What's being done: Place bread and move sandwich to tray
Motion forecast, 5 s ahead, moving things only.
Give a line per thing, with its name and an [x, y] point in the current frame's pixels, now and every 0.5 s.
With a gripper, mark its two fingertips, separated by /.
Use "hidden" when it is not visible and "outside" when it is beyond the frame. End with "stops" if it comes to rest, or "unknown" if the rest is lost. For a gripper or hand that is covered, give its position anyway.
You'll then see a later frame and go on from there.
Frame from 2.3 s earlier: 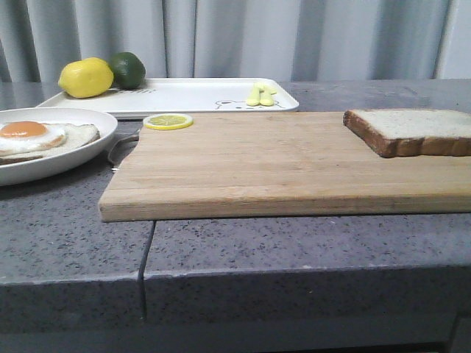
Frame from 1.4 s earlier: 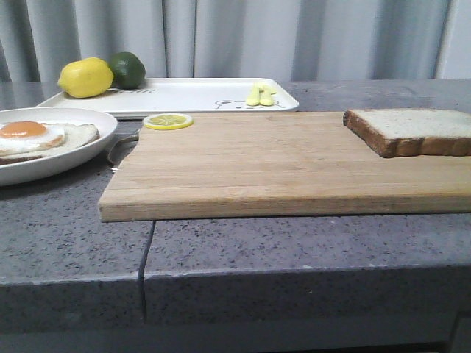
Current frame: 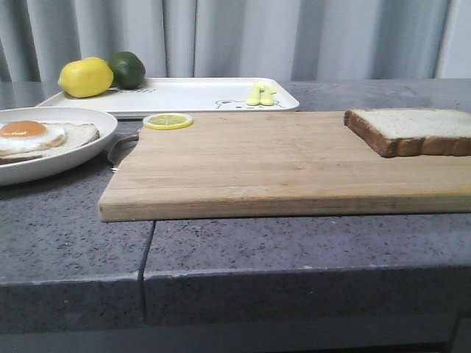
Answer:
white bread slice: [418, 132] [418, 132] [418, 132] [418, 132] [417, 131] [416, 131] [415, 129] [415, 93] hidden hidden [89, 51]
robot's right gripper: outside outside outside outside outside outside outside outside outside outside [165, 34]/[166, 36]

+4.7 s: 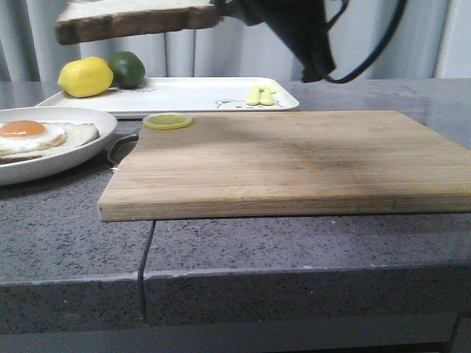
white bread slice: [140, 16] [56, 74] [38, 85] [31, 99] [26, 107] [22, 111] [18, 115] stops
robot's right gripper: outside [141, 58]/[142, 60] [113, 71]/[115, 73] [103, 93]/[105, 95] [85, 91]/[86, 93] [83, 85]/[92, 96] [89, 36]/[120, 72] outside outside outside outside

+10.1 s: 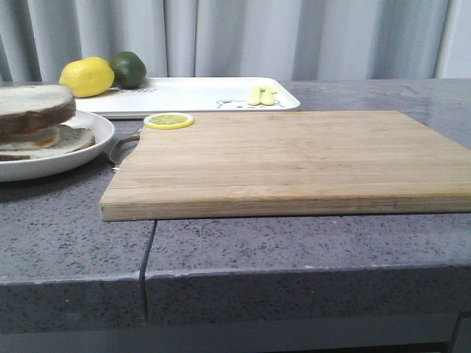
white bread slice: [16, 110] [34, 73] [57, 26] [104, 16] [154, 32] [169, 51] [174, 66] [176, 75] [177, 77] stops
round white plate: [21, 144] [39, 109] [67, 56] [115, 38] [163, 53] [177, 69] [182, 83] [183, 91] stops
fried egg: [19, 136] [39, 101] [70, 49] [120, 32] [167, 48] [179, 64] [183, 78] [184, 87] stops
white bread slice: [27, 146] [45, 111] [76, 56] [123, 38] [169, 52] [181, 68] [185, 82] [186, 90] stops
robot's left gripper: outside outside outside [47, 26]/[48, 25] [112, 52]/[112, 51] [132, 76]/[133, 76] [137, 97]/[138, 97] [137, 98]/[139, 96] [132, 101]/[145, 90] [114, 87]/[130, 78] [95, 1]/outside

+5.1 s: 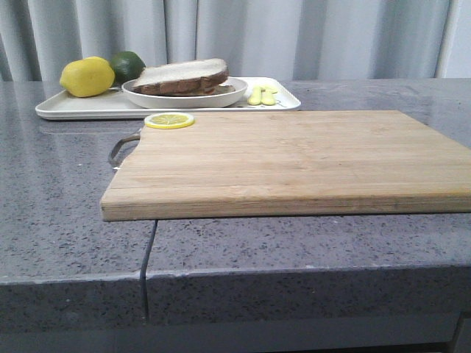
white bread slice: [180, 77] [192, 77] [198, 76] [194, 77] [189, 77] [184, 77] [180, 77] stops
round white plate: [185, 93] [197, 93] [202, 92] [198, 92] [193, 93] [188, 93] [185, 93] stops
fried egg: [185, 89] [197, 89] [203, 88] [199, 89] [194, 89] [189, 89] [185, 90] stops
white bread slice: [188, 92] [199, 92] [205, 91] [201, 92] [196, 92] [191, 92] [188, 93] stops

